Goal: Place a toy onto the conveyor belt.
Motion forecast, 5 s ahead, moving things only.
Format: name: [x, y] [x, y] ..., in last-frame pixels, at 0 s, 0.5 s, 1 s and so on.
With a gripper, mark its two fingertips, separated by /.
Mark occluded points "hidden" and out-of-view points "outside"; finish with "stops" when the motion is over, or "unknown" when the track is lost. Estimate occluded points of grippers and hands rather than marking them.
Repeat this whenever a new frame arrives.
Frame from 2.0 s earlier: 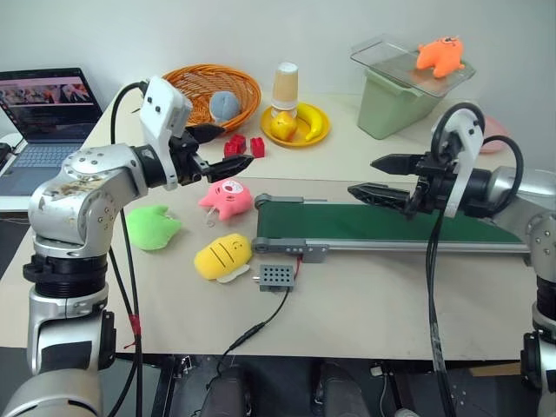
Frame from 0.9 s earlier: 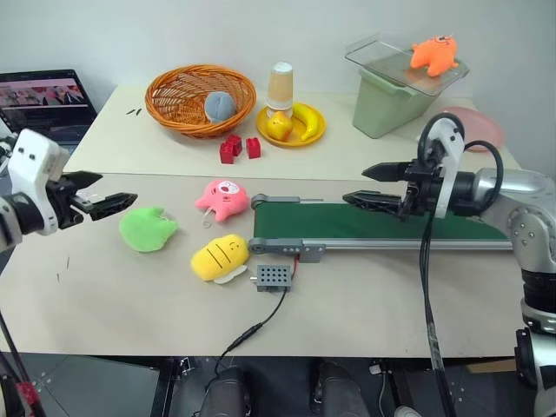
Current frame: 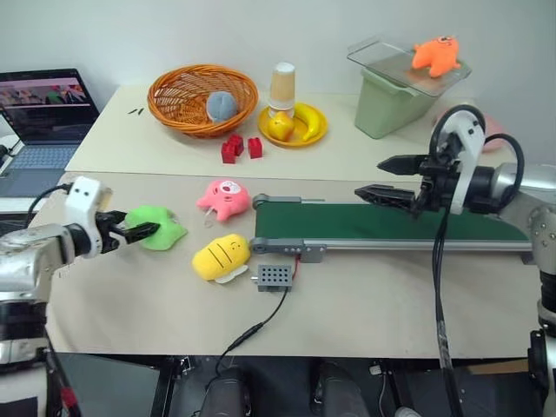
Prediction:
green plush toy: [156, 228] [156, 222] [167, 174] [237, 164] [289, 159] [306, 174] [323, 189] [327, 187] [329, 186] [327, 188] [320, 185]
left gripper: [160, 226]/[133, 214] [158, 215]/[146, 213] [168, 166]/[156, 161] [241, 157]/[231, 146] [296, 155]/[285, 134] [314, 167]/[300, 169] [331, 179]/[316, 203] [337, 178]/[321, 202] [340, 175]/[328, 195] [299, 83]/[272, 82] [275, 96]/[256, 90]
right gripper: [354, 192]/[377, 166] [362, 190]/[387, 165] [365, 202]/[386, 175] [362, 201]/[377, 174] [361, 193]/[373, 170] [349, 197]/[362, 174] [336, 202]/[350, 177] [330, 197]/[343, 175] [334, 188]/[341, 181] [332, 191]/[339, 183] [325, 190]/[332, 182]

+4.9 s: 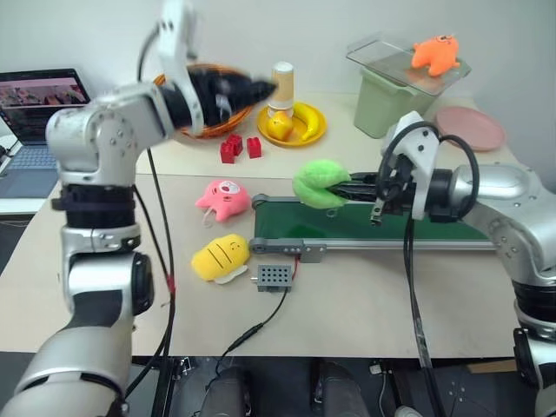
green plush toy: [321, 184] [316, 188] [311, 191] [315, 195] [331, 204] [347, 213] [402, 218] [460, 222] [508, 224] hidden hidden
left gripper: [278, 86]/[258, 82] [261, 138]/[246, 122] [243, 191]/[234, 163] [238, 215]/[232, 182] [241, 215]/[234, 182] [244, 215]/[237, 182] [245, 210]/[238, 177] [234, 208]/[224, 178] [212, 215]/[195, 190] [220, 249]/[210, 219] [224, 265]/[218, 238]
right gripper: [326, 189]/[333, 181] [323, 195]/[329, 185] [319, 202]/[325, 189] [318, 211]/[324, 194] [321, 229]/[329, 200] [324, 247]/[334, 206] [319, 227]/[334, 183] [323, 208]/[339, 172] [328, 197]/[344, 171] [333, 195]/[353, 168] [337, 195]/[359, 165]

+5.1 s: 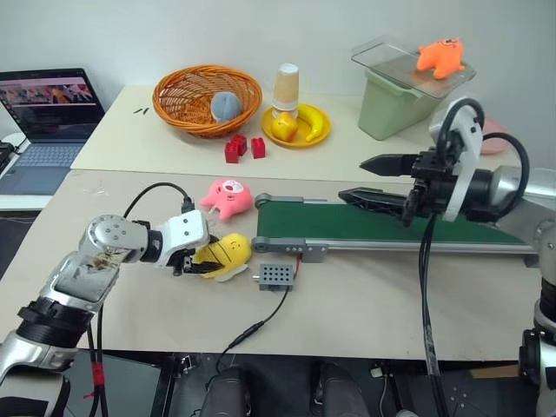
yellow striped plush bee: [222, 256] [219, 253] [201, 228] [250, 196] [276, 208] [298, 218] [346, 216] [394, 218] [455, 224] [506, 227] [534, 228]
left gripper: [224, 266]/[219, 240] [221, 255]/[216, 246] [201, 231]/[195, 220] [249, 198]/[243, 184] [274, 211]/[270, 196] [293, 226]/[295, 202] [279, 228]/[292, 190] [249, 213]/[244, 176] [241, 210]/[225, 184] [242, 207]/[224, 187] [232, 197]/[224, 190]
right gripper: [338, 195]/[360, 165] [339, 193]/[361, 164] [339, 197]/[360, 168] [343, 215]/[361, 183] [353, 225]/[371, 193] [361, 229]/[381, 199] [362, 230]/[382, 199] [373, 229]/[391, 195] [361, 225]/[376, 190] [361, 221]/[378, 186] [363, 222]/[381, 184]

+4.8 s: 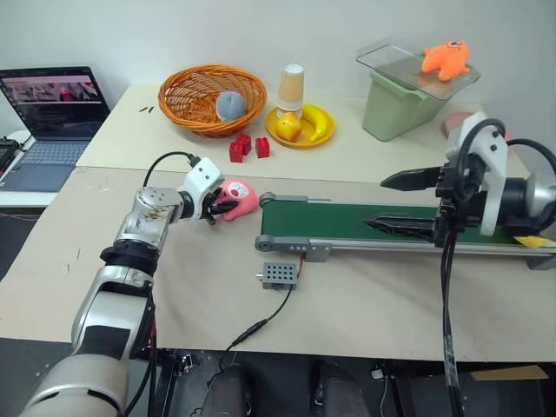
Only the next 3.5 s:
pink plush toy: [234, 200] [221, 189] [262, 155] [297, 195] [331, 212] [371, 222] [427, 225] [484, 229]
left gripper: [239, 202]/[230, 196] [222, 188]/[215, 182] [261, 157]/[252, 147] [295, 196]/[287, 183] [308, 199]/[298, 173] [315, 175]/[300, 137] [287, 177]/[267, 143] [259, 179]/[235, 149]
right gripper: [362, 221]/[381, 183] [364, 223]/[381, 186] [363, 226]/[380, 191] [363, 229]/[381, 193] [364, 231]/[383, 195] [367, 234]/[387, 198] [371, 217]/[391, 183] [374, 201]/[395, 169]

